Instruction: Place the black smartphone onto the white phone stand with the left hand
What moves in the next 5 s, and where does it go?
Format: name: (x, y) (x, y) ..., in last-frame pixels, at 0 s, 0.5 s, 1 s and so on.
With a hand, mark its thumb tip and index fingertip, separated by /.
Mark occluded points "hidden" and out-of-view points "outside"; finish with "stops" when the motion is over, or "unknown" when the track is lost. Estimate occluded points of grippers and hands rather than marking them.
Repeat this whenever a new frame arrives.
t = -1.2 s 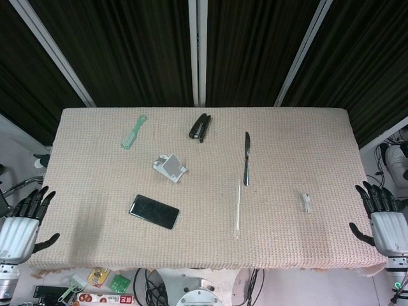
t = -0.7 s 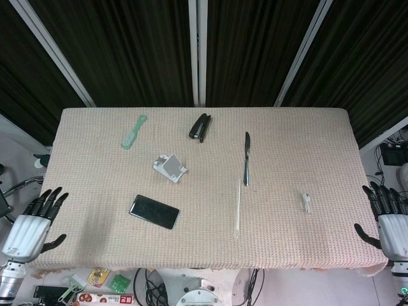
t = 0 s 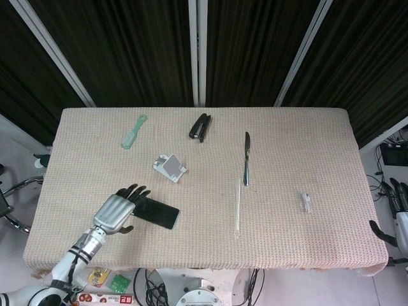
black smartphone: (154, 212) (154, 212) (154, 212) (154, 212) (155, 211) (155, 211) (153, 207) (140, 182) (140, 161) (155, 156) (162, 159)
left robot hand: (132, 228)/(149, 192) (143, 226)/(161, 195) (147, 225)/(164, 197) (149, 224)/(164, 199) (149, 224)/(163, 200) (150, 223)/(164, 200) (148, 218)/(162, 195) (137, 195)/(152, 173) (138, 176)/(150, 150) (150, 170)/(155, 138) (158, 173)/(162, 141)

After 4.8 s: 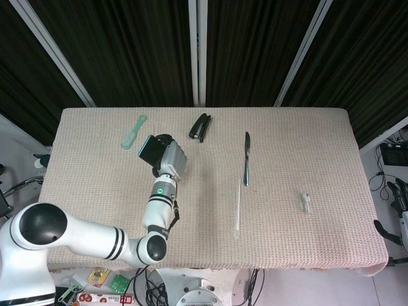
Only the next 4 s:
black smartphone: (159, 157) (167, 163) stops
left robot hand: (156, 171)/(159, 138) (163, 175)/(168, 144) (164, 171)/(171, 142) (162, 174)/(169, 144) (162, 175)/(169, 145) (163, 176)/(172, 147) (168, 178)/(179, 149) (155, 181)/(162, 150) (95, 197)/(93, 152)
right robot hand: (375, 222)/(388, 183) (376, 222)/(390, 184) (380, 222)/(393, 184) (377, 222)/(389, 184) (376, 221)/(389, 183) (377, 221)/(390, 183) (379, 220)/(392, 182) (374, 221)/(385, 183) (360, 226)/(367, 187)

